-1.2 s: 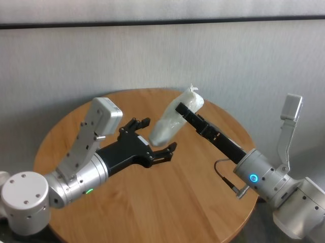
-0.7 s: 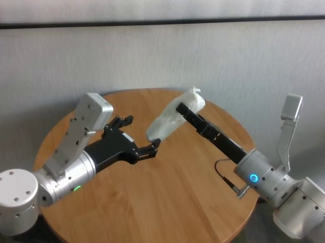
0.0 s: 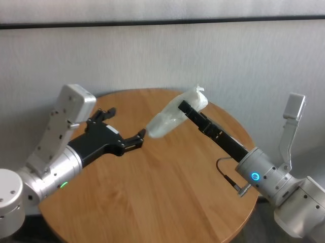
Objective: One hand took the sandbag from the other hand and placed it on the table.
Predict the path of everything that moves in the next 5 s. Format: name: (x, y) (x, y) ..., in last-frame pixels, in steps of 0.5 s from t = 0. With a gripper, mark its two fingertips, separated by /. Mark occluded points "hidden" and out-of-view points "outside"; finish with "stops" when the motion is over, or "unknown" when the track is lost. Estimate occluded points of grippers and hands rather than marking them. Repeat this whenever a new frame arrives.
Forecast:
white sandbag: (177, 113) (178, 112) (179, 112) (180, 112) (182, 114) (191, 114) (205, 118) (219, 122) (231, 131) (238, 139) (236, 148)
robot's left gripper: (115, 101)/(143, 122) (97, 98)/(128, 116) (84, 100)/(117, 116) (89, 100)/(122, 116) stops
robot's right gripper: (184, 100)/(190, 103) (185, 99)/(191, 102) (186, 98)/(192, 102) (186, 100)/(192, 103) (188, 101)/(195, 104) (195, 102)/(204, 104) (207, 105)/(217, 108) (220, 110)/(232, 113) (230, 118)/(242, 121) (234, 127)/(247, 130) (232, 136)/(244, 138)

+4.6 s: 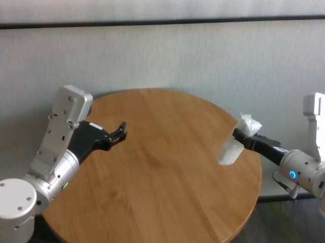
white sandbag: (239, 140) (236, 149) (232, 153) (231, 150) (230, 147) (226, 151) (220, 148) stops
robot's right gripper: (234, 129)/(247, 131) (231, 137)/(243, 139) (228, 141)/(240, 143) (227, 140)/(242, 142) (225, 139)/(245, 143) (224, 139)/(247, 143) (224, 139)/(247, 143) (223, 139)/(246, 142) (213, 135)/(235, 137) (191, 125)/(214, 124) (170, 110)/(193, 106)

